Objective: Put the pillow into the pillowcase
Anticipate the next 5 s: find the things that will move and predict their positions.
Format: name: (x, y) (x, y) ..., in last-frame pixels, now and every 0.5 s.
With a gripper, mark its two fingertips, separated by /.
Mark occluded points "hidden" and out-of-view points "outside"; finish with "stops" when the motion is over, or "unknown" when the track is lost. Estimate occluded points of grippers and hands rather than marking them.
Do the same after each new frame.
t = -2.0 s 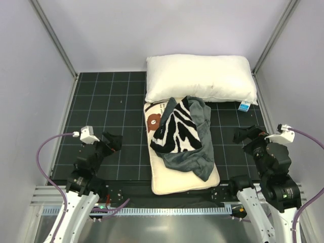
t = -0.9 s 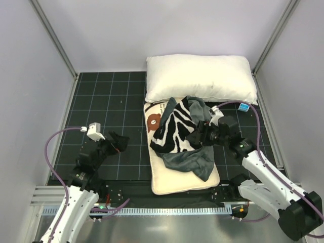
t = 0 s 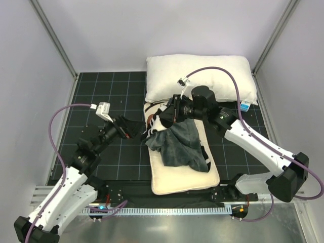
grey and zebra-print pillowcase: (177, 138) (177, 137) (177, 136) (168, 134) (154, 133) (154, 134) (154, 133) (155, 127) (157, 112) (144, 124) (161, 126)
robot's left gripper: (133, 120)/(144, 121) (145, 126)/(158, 133) (150, 115)/(150, 115) (105, 108)/(106, 108) (111, 118)/(111, 118) (110, 122)/(110, 122) (109, 121)/(109, 121) (103, 113)/(103, 113) (63, 108)/(63, 108) (53, 81)/(54, 81) (70, 89)/(71, 90)
robot's right gripper: (160, 115)/(161, 115) (159, 109)/(160, 109) (160, 110)/(161, 110) (170, 110)/(185, 110) (165, 121)/(182, 120) (144, 105)/(159, 103) (139, 112)/(151, 110) (157, 94)/(158, 94) (207, 97)/(208, 96) (202, 82)/(203, 81) (263, 105)/(262, 102)

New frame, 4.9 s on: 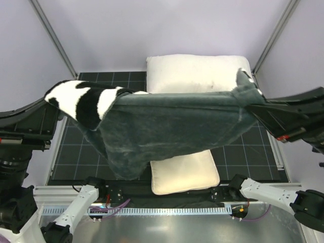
grey and zebra-print pillowcase: (158, 123) (170, 137) (155, 151) (145, 141) (124, 137) (124, 137) (123, 136) (117, 135) (115, 134) (115, 133) (119, 133)
robot's left gripper: (58, 90)/(58, 90) (71, 89)/(71, 90) (109, 101)/(109, 101) (95, 88)/(95, 88) (56, 103)/(58, 84) (88, 103)/(99, 91) (116, 127)/(128, 121) (135, 137)/(147, 138) (149, 148)/(159, 151) (157, 148)/(157, 148) (158, 137)/(158, 137)
robot's right gripper: (244, 98)/(244, 96) (254, 107)/(254, 104) (185, 130)/(186, 129) (166, 91)/(167, 91) (150, 52)/(165, 50) (174, 115)/(188, 113) (181, 152)/(191, 151) (174, 135)/(174, 135) (176, 119)/(176, 119) (178, 115)/(178, 115) (186, 113)/(188, 113)

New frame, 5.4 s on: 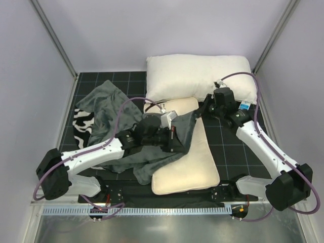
grey and zebra-print pillowcase: (130, 135) (142, 139) (145, 139) (143, 139) (138, 139) (129, 139) (125, 139) (124, 138) (122, 138) (124, 138) (133, 140)
cream pillow with bear print: (180, 148) (180, 148) (180, 148) (180, 148) (180, 148) (180, 148) (181, 148) (188, 136) (195, 86) (200, 60) (204, 70)
robot's left gripper: (186, 150)/(186, 151) (194, 156)/(209, 160) (124, 133)/(139, 127) (128, 137)/(143, 132) (172, 132)/(188, 137) (172, 122)/(173, 122) (142, 116)/(143, 116) (135, 124)/(135, 124) (134, 126)/(135, 126) (146, 128)/(146, 128) (180, 141)/(180, 141)
robot's right gripper: (197, 112)/(198, 112) (214, 110)/(215, 111) (221, 112)/(223, 113) (219, 112)/(220, 113) (192, 108)/(193, 108) (189, 104)/(203, 110) (195, 134)/(210, 141) (189, 131)/(190, 131) (198, 66)/(199, 66) (214, 37)/(225, 49) (228, 48)/(243, 59)

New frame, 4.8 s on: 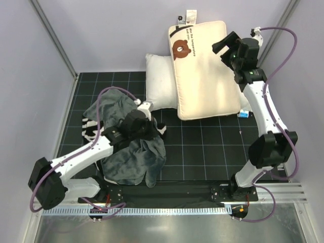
grey and zebra-print pillowcase: (126, 138) (140, 142) (176, 146) (177, 146) (177, 146) (177, 146) (177, 146) (173, 147) stops
robot's left gripper: (158, 132)/(158, 132) (198, 148)/(199, 148) (239, 129)/(249, 134) (186, 131)/(203, 138) (124, 129)/(142, 127) (101, 134)/(121, 131) (86, 137)/(107, 133) (88, 136)/(109, 133) (117, 123)/(135, 122) (118, 140)/(134, 135) (117, 146)/(122, 143)
robot's right gripper: (214, 45)/(227, 57) (229, 67)/(245, 76) (243, 93)/(262, 103) (217, 113)/(231, 118) (163, 144)/(174, 141) (138, 143)/(147, 141) (138, 148)/(144, 146) (110, 179)/(115, 174) (139, 163)/(152, 154) (189, 109)/(207, 114) (198, 108)/(215, 114)

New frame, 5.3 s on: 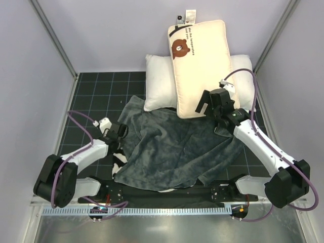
cream pillow with bear print: (204, 70) (204, 70) (203, 69) (204, 69) (203, 69) (154, 91) (86, 123) (88, 132) (88, 133) (100, 126) (106, 123)
robot's left gripper: (118, 143)/(118, 143) (91, 147)/(101, 133) (121, 130)/(135, 122) (163, 95)/(176, 94) (187, 81)/(188, 81) (144, 90)/(144, 90) (90, 124)/(90, 124) (88, 129)/(89, 129) (90, 131)/(90, 130) (101, 142)/(115, 133) (96, 124)/(114, 115)
robot's right gripper: (199, 107)/(216, 113) (207, 104)/(224, 112) (203, 107)/(212, 112) (208, 108)/(224, 116) (215, 110)/(231, 118) (206, 117)/(222, 124) (177, 127)/(192, 129) (146, 134)/(158, 131) (148, 137)/(149, 137) (158, 133)/(160, 133) (162, 136)/(164, 136)

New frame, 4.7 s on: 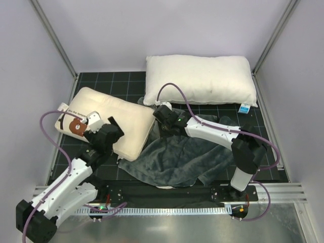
cream pillow with bear print: (106, 123) (106, 123) (107, 122) (107, 125) (107, 126) (105, 129) stops
robot's left gripper: (100, 136)/(116, 127) (97, 122)/(114, 113) (101, 127)/(109, 122) (104, 121)/(104, 121) (109, 119)/(109, 119) (100, 126)/(100, 126) (99, 124)/(107, 118) (119, 127)/(133, 123) (112, 135)/(128, 129) (104, 143)/(117, 132) (108, 149)/(120, 138)
robot's right gripper: (161, 136)/(163, 135) (162, 136)/(165, 136) (162, 136)/(164, 135) (159, 132)/(162, 132) (148, 117)/(154, 116) (156, 129)/(165, 127) (164, 130)/(172, 128) (163, 124)/(163, 124) (142, 120)/(142, 120) (134, 127)/(135, 127) (137, 135)/(150, 130)

